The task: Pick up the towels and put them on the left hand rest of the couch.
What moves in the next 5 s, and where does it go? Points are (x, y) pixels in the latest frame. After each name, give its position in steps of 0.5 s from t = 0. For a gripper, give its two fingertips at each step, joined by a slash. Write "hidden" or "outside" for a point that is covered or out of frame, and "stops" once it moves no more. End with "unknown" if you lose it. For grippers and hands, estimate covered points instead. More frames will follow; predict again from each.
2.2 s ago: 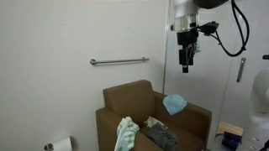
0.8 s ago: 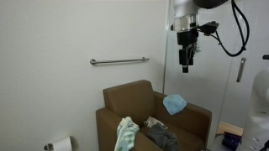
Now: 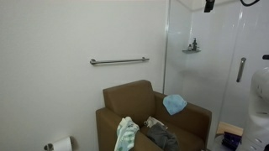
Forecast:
gripper: (207, 12)/(208, 10) (203, 11)/(204, 9) (203, 11)/(204, 9) (190, 18)/(189, 16) (169, 53)/(166, 55) (171, 56)/(168, 59) (157, 69)/(155, 72) (138, 96)/(136, 99) (141, 114)/(139, 118) (137, 115)/(134, 119) (130, 124)/(125, 129)

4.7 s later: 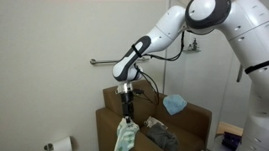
green and white patterned towel: (127, 135) (127, 136) (127, 138) (127, 140) (128, 139) (127, 137) (128, 132) (130, 119) (132, 109) (137, 106) (141, 103)
gripper: (133, 119)/(129, 123) (129, 127)/(123, 132) (134, 131)/(126, 136) (140, 137)/(133, 141) (138, 137)/(136, 139) (133, 136)/(133, 136) (133, 125)/(133, 125) (136, 101)/(136, 101) (139, 86)/(139, 86) (148, 77)/(148, 77) (148, 78)/(148, 78)

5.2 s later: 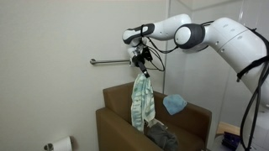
green and white patterned towel: (142, 102) (149, 97) (154, 92) (155, 91) (158, 90) (162, 90) (162, 85) (166, 84) (166, 84) (168, 87) (170, 90)
gripper: (148, 77)/(148, 77) (154, 73)/(154, 73) (158, 69)/(158, 69) (158, 68)/(158, 68) (160, 70)/(160, 70) (163, 70)/(163, 70) (164, 67)/(164, 67) (166, 67)/(166, 67) (166, 67)/(166, 67) (170, 71)/(170, 71) (174, 77)/(174, 77)

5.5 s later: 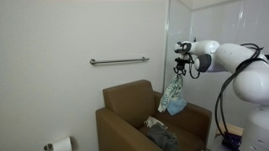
green and white patterned towel: (172, 92) (171, 96) (171, 100) stops
gripper: (178, 78)/(178, 78) (177, 78)/(176, 78) (177, 78)/(171, 77) (178, 77)/(170, 76) (181, 78)/(173, 77) (182, 79)/(174, 80) (179, 81)/(171, 82) (165, 95)/(159, 97) (163, 107)/(158, 109) (164, 114)/(159, 116) (158, 118)/(153, 122)

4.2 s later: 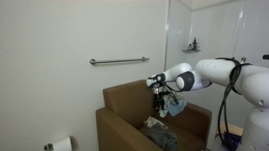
dark gray towel: (163, 138) (163, 138) (163, 138) (163, 138) (163, 138) (163, 139) (163, 139) (163, 139) (163, 137) (161, 131) (158, 120)
gripper: (163, 110)/(158, 111) (162, 117)/(157, 119) (158, 118)/(153, 122) (164, 120)/(158, 124) (164, 124)/(157, 129) (165, 130)/(160, 134) (164, 131)/(161, 133) (162, 131)/(162, 131) (160, 129)/(160, 129) (157, 109)/(157, 109) (157, 88)/(157, 88)

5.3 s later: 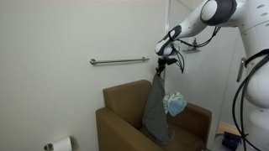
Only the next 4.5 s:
dark gray towel: (157, 113) (160, 104) (161, 88) (166, 74) (168, 85) (169, 94) (169, 99) (167, 104) stops
gripper: (159, 76)/(159, 76) (164, 68)/(164, 68) (165, 58)/(165, 58) (174, 40)/(174, 40) (174, 56)/(173, 56) (178, 65)/(178, 65) (183, 66)/(179, 66) (182, 63)/(174, 63) (167, 67)/(160, 67) (166, 87)/(159, 87)

